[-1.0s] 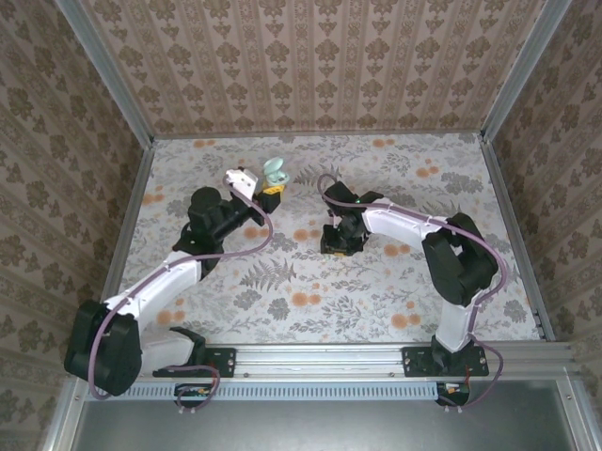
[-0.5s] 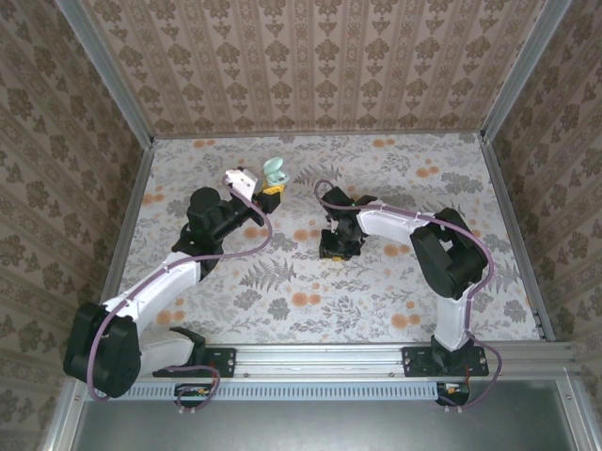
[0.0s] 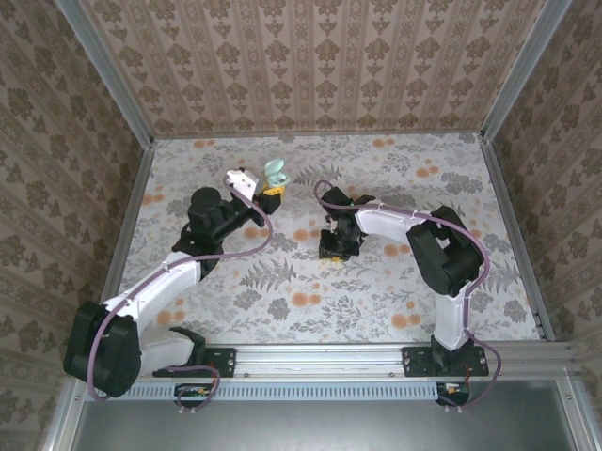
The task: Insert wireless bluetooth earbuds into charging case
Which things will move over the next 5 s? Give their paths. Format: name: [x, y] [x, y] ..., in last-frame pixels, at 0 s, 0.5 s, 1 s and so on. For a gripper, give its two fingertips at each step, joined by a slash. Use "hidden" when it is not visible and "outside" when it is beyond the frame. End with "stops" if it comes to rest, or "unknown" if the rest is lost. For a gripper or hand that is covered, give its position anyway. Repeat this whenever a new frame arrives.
mint green charging case: [277, 176] [278, 178] [286, 180] [296, 184] [306, 188] [312, 192] [313, 192] [313, 192] [313, 192] [316, 191] [320, 190]
robot's left gripper: [274, 179]/[282, 185] [276, 181]/[284, 188] [284, 185]/[291, 191] [309, 193]/[314, 201] [312, 195]/[317, 204] stops
robot's right gripper: [323, 256]/[330, 257] [322, 254]/[328, 255] [326, 223]/[332, 223] [325, 186]/[331, 186] [314, 189]/[320, 189] [309, 193]/[315, 193] [308, 194]/[314, 194] [310, 193]/[316, 192] [307, 194]/[316, 193] [307, 194]/[319, 193] [339, 177]/[352, 179]

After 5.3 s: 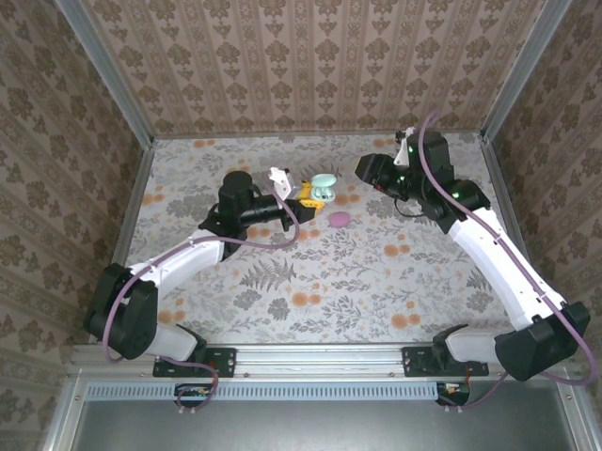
mint green charging case: [323, 190] [327, 190] [331, 191] [331, 194] [334, 206] [341, 233] [341, 244] [333, 249] stops
robot's left gripper: [320, 192]/[324, 201] [328, 195]/[331, 205] [328, 193]/[332, 203] [328, 191]/[332, 201] [330, 205]/[334, 214] [338, 232]/[342, 240] [338, 241]/[342, 249] [334, 247]/[338, 254] [327, 246]/[334, 260] [304, 217]/[319, 236] [221, 173]/[255, 185]
robot's right gripper: [357, 163]/[370, 169] [346, 155]/[357, 164] [335, 160]/[346, 169] [334, 175]/[345, 182] [361, 181]/[374, 189] [366, 191]/[379, 199] [367, 196]/[380, 204] [369, 198]/[381, 207] [370, 199]/[383, 208] [395, 196]/[428, 204] [403, 208]/[438, 209]

